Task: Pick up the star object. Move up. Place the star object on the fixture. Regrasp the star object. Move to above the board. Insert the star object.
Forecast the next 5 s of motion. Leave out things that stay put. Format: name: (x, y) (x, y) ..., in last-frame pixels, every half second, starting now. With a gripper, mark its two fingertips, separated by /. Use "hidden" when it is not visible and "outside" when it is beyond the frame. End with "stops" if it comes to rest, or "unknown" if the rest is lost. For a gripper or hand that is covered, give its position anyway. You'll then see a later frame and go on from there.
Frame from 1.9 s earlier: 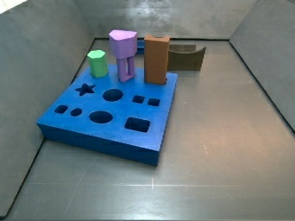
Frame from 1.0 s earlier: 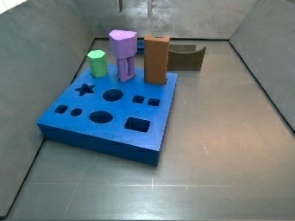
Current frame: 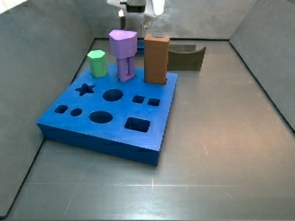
blue star peg: (139, 47) (139, 47) (139, 47) (139, 47) (139, 47) (139, 46) (139, 45) (139, 39) (139, 27) (138, 15) (138, 4)
gripper: (143, 36)/(125, 30) (139, 43)/(126, 35) (135, 52)/(129, 42) (132, 54)/(131, 44) (131, 55)/(132, 45) (133, 52)/(133, 47) (133, 50)/(133, 45) (134, 45)/(134, 41) (134, 33)/(134, 29) (134, 22)/(134, 19) (133, 8)/(133, 5)

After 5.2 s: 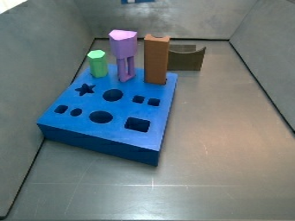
blue star peg: (138, 0) (148, 5) (162, 14) (174, 13) (184, 6) (187, 3) (187, 4) (185, 11) (183, 33) (183, 44) (183, 46)
gripper: (132, 1)/outside (145, 13)/(141, 9) (164, 23)/(154, 20) (179, 24)/(167, 23) (194, 8)/(180, 9) (196, 5)/(181, 7) (196, 5)/(181, 7) (193, 14)/(179, 14) (191, 38)/(178, 37) (190, 51)/(178, 51) (199, 48)/(172, 48)

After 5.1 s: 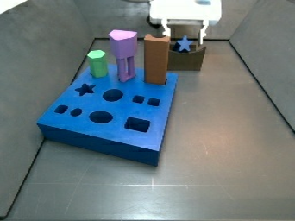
gripper: (200, 45)/(172, 44) (204, 26)/(174, 26) (211, 5)/(178, 3) (212, 2)/outside (210, 2)/outside (209, 1)/outside outside outside outside (198, 21)/(169, 21) (195, 40)/(168, 40)

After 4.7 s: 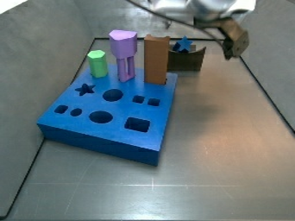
blue star peg: (183, 46) (183, 46) (183, 46) (183, 39) (184, 20) hidden hidden hidden hidden hidden hidden
gripper: (197, 29)/(168, 30) (195, 45)/(168, 46) (195, 49)/(169, 50) (189, 43)/(176, 43) (191, 22)/(178, 22) outside outside outside outside outside outside

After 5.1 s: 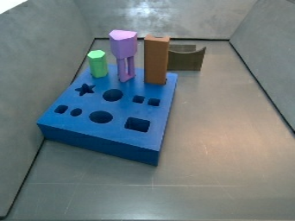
blue star peg: hidden hidden hidden (113, 10) (90, 33) (88, 54) (84, 68) (80, 69) (77, 68) stops
purple three-prong peg: (124, 54) (124, 54) (124, 54) (124, 54) (124, 54) (124, 54) (124, 54) (120, 53) (118, 52) stops
brown arch peg: (156, 60) (156, 60) (156, 60) (156, 60) (156, 60) (156, 60) (156, 60) (153, 58) (151, 56) stops
gripper: outside outside outside outside (100, 33)/(80, 30) (99, 48)/(80, 46) (93, 66)/(76, 64) (89, 66)/(74, 64) (85, 66)/(72, 62) (82, 66)/(72, 60) (79, 67)/(72, 60)

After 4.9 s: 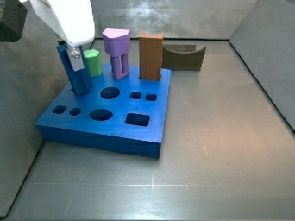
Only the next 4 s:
gripper: (79, 67)/(72, 61) (80, 66)/(72, 60) (80, 66)/(70, 61) (76, 69)/(68, 62) (78, 68)/(71, 61) (82, 68)/(74, 61) (84, 67)/(74, 61) (83, 66)/(73, 61) (84, 71)/(73, 65)

